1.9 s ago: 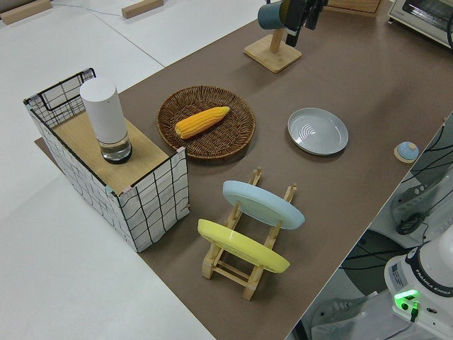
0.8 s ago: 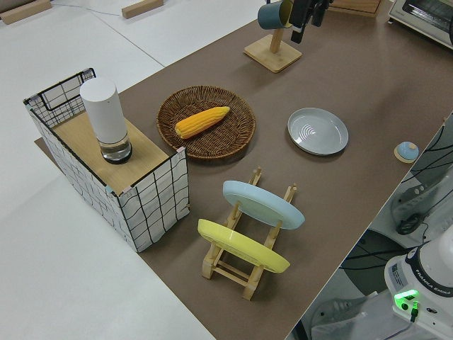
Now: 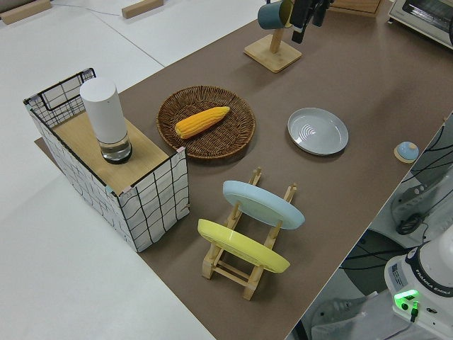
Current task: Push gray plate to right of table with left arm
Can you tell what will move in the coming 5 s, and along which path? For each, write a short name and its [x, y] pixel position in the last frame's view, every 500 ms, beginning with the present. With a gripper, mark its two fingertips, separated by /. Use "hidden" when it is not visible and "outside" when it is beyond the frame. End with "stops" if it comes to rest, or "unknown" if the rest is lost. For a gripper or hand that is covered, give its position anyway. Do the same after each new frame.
gray plate: [318, 131] [318, 131] [318, 131] [318, 131] [318, 131] [318, 131] [318, 131] [318, 131] [318, 131] [319, 130] [330, 120]
black robot gripper: [297, 42]/[317, 25] [296, 62]/[316, 44] [296, 81]/[314, 63] [294, 103]/[312, 83] [291, 131]/[307, 110] [295, 154]/[309, 131] [299, 160]/[312, 138] [303, 159]/[312, 143] [307, 155]/[311, 147] [310, 152]/[312, 147] [324, 141]/[326, 137]

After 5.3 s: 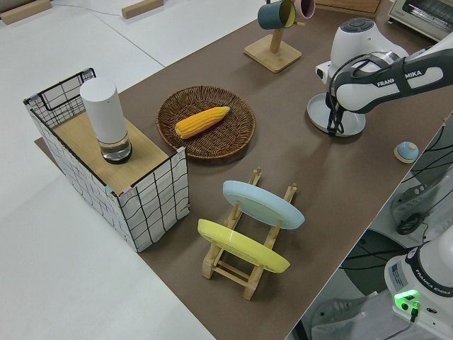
gray plate: [336, 115] [349, 106] [362, 98] [367, 92] [372, 87] [377, 83] stops
black robot gripper: [331, 135]/[333, 131] [345, 127]/[347, 123] [358, 118]/[360, 115] [364, 112]/[366, 109] [369, 107]/[371, 103] [374, 103]/[376, 97] [374, 106]/[379, 92] [375, 108]/[381, 89] [361, 98]/[367, 78] [345, 86]/[352, 66] [323, 79]/[334, 60]

